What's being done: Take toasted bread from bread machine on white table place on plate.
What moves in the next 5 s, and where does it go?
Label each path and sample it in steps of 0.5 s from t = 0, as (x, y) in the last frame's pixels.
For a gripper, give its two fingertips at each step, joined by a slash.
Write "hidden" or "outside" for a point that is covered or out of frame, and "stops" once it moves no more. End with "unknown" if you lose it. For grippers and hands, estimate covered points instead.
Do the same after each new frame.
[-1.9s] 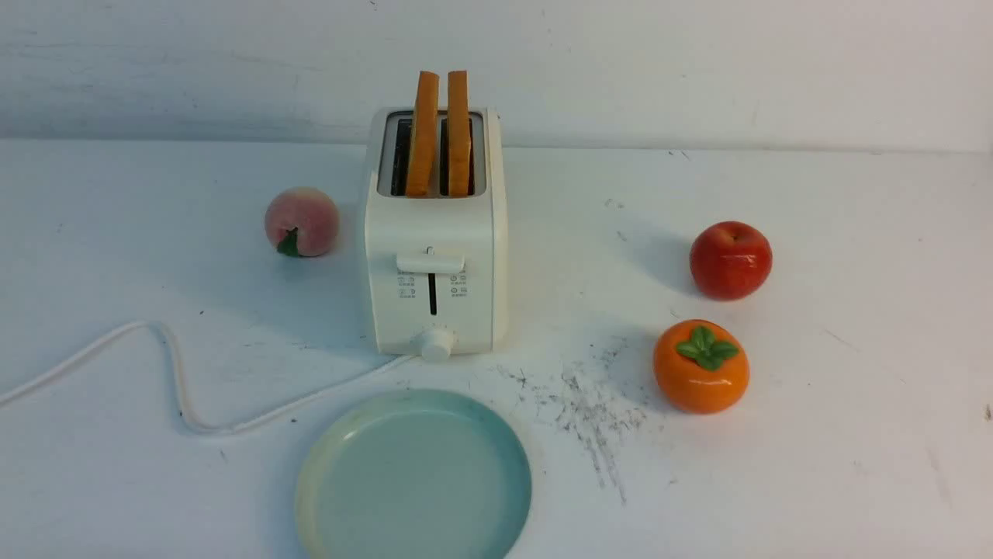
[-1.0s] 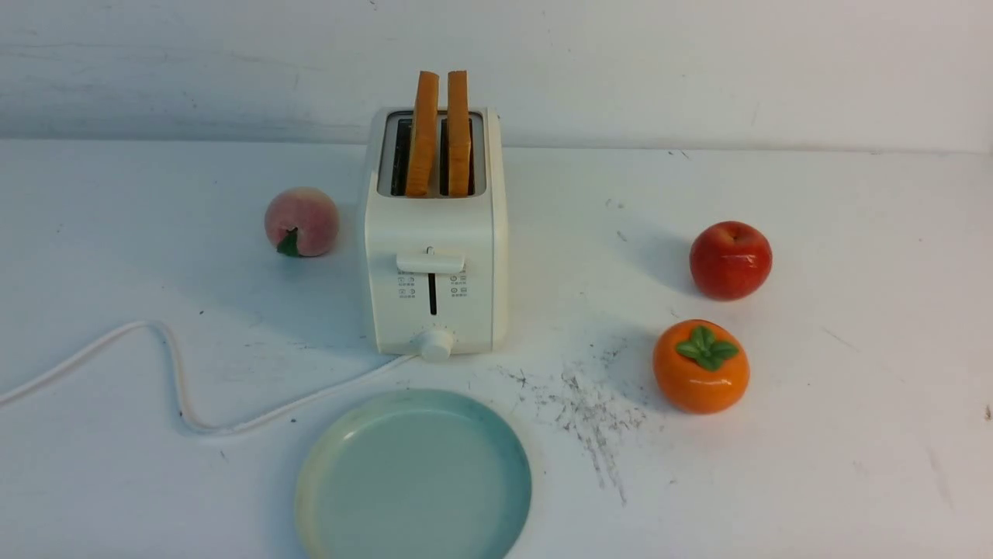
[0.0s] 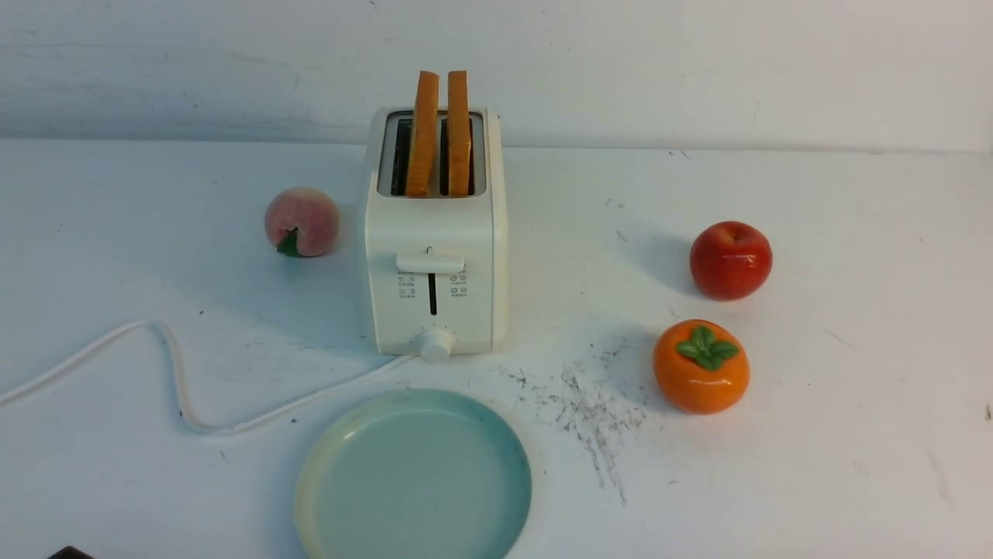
slice of toast: (422, 144) (422, 144) (422, 144) (422, 144) (422, 144) (421, 144) (421, 144) (417, 145) (405, 134) (389, 102) (372, 71)
robot's left gripper: outside outside (171, 453)/(171, 453) (301, 291)/(301, 291) (337, 187)/(351, 177) (376, 120)/(414, 95) (394, 155)/(437, 144) (385, 141)/(430, 140) (397, 167)/(429, 168) (361, 12)/(379, 12) (337, 61)/(359, 57)
robot's right gripper: outside outside outside outside (980, 542)/(982, 541) (978, 536)/(981, 535) (974, 524)/(979, 522) (973, 523)/(979, 521) (969, 529)/(976, 527) (968, 526)/(976, 524) (966, 522)/(976, 519)

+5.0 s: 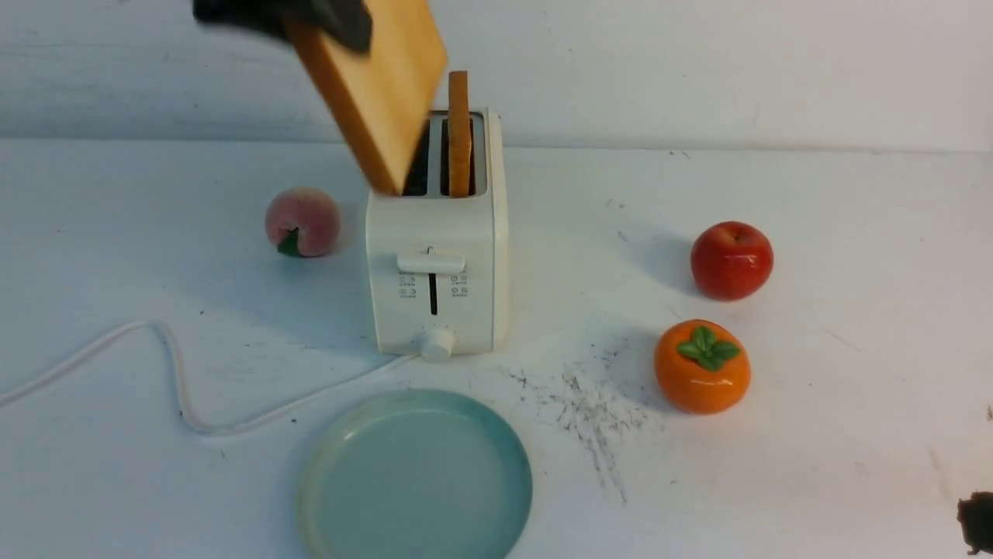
slice of toast: (372, 71) (418, 251) (463, 431) (467, 478) (461, 483) stops
slice of toast: (458, 144) (458, 144) (458, 144) (458, 144) (458, 144) (458, 144) (458, 144) (458, 144) (461, 143) (467, 143) (470, 110)
pale green plate: (413, 483) (431, 479) (449, 476) (458, 478) stops
robot's left gripper: (337, 61)/(359, 57) (412, 447)/(429, 443) (441, 480)/(456, 475) (415, 507)/(446, 494) (376, 475)/(444, 458) (264, 463)/(322, 463) (131, 364)/(131, 364) (53, 335)/(53, 335) (60, 329)/(60, 329) stops
robot's right gripper: (966, 522)/(976, 519) (965, 522)/(976, 519) (963, 522)/(977, 518) (963, 526)/(978, 522) (956, 525)/(972, 520) (946, 507)/(963, 503) (739, 317)/(740, 316) (479, 205)/(498, 200) (406, 147)/(471, 137) (444, 140)/(491, 138) (468, 107)/(483, 106)

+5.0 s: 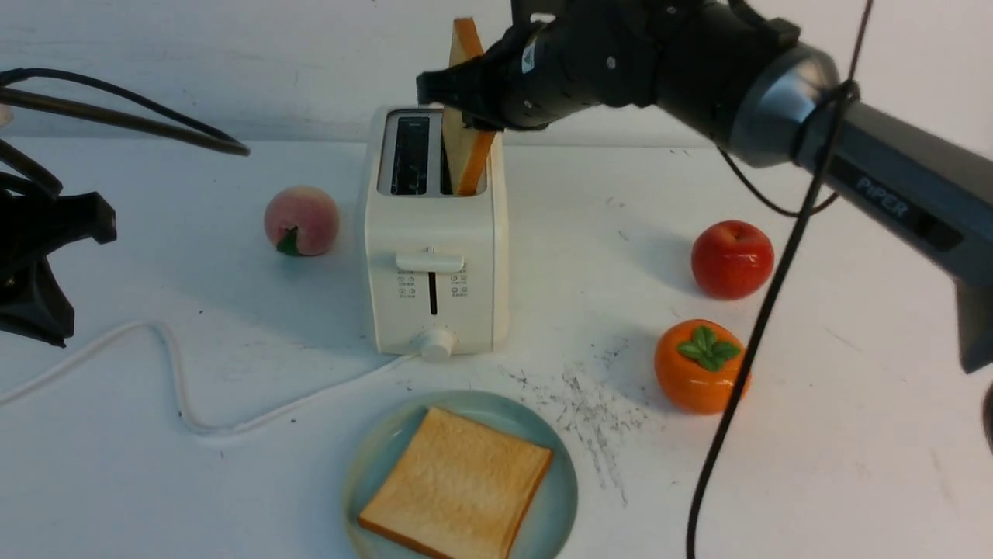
slice of toast: (470, 110) (621, 22) (583, 411) (382, 453) (439, 439) (437, 467) (439, 477) (445, 479) stops
robot's left gripper: (63, 328)/(63, 328) (74, 339)/(74, 339) (74, 338)/(75, 338) (75, 338)/(77, 337) (76, 335)/(78, 335) (76, 335)/(79, 334) (76, 335)/(79, 334) (76, 335)/(79, 335) (76, 335)/(79, 335) (80, 335)/(83, 334) (102, 332)/(104, 331)
robot's right gripper: (468, 107)/(483, 106) outside (599, 356)/(613, 350) (413, 437)/(424, 436) (464, 421)/(474, 422) (463, 467)/(472, 468) (475, 464)/(498, 464) (471, 452)/(524, 445) (476, 384)/(525, 366) (704, 296)/(713, 291) outside

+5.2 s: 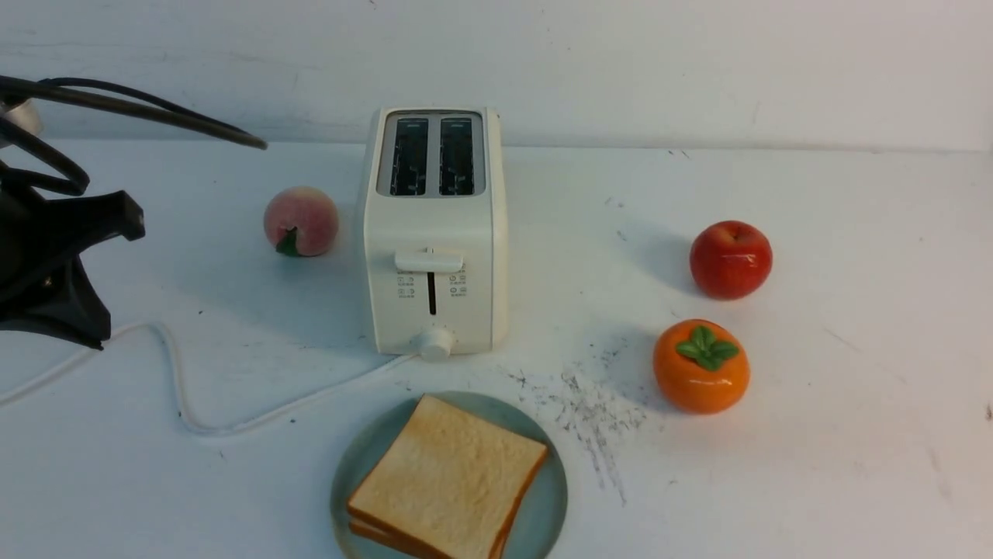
robot's left gripper: (102, 332)/(104, 331) (100, 334)/(105, 332) (98, 343)/(104, 341) (95, 338)/(101, 336) (93, 338)/(100, 336) (92, 336)/(100, 333) (85, 337)/(93, 334) (61, 343)/(73, 340) outside outside outside
robot's right gripper: outside outside outside outside outside (990, 526)/outside outside outside stops

